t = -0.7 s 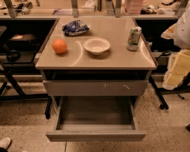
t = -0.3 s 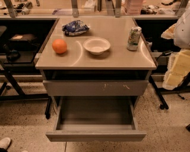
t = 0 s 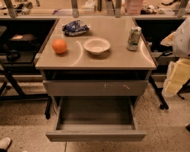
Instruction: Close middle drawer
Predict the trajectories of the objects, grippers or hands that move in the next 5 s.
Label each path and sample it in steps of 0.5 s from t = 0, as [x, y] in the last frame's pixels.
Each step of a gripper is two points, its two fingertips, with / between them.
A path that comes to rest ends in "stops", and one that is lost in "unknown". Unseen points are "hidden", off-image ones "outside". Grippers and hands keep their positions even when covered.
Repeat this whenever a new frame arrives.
robot gripper: [161, 43]/[166, 95] [155, 68]/[159, 111] [149, 90]/[151, 113] [145, 105]/[145, 111] [144, 110]/[144, 114] [141, 119]/[142, 122] [139, 127]/[140, 130] [138, 135]/[138, 138] [137, 138]/[137, 141] [135, 140]/[136, 142] [131, 139]/[131, 141]

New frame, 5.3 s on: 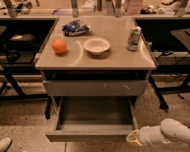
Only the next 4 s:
grey wooden drawer: [96, 119] [96, 119] [96, 118] [96, 117] [96, 114] [96, 111] [96, 109] [96, 107] [96, 105]
robot gripper: [126, 138]/[127, 140] [123, 138]/[123, 140] [123, 137]/[123, 140] [123, 135]/[123, 142] [122, 127]/[120, 149] [118, 119]/[117, 129] [116, 115]/[115, 120] [118, 111]/[116, 128] [121, 106]/[118, 133]

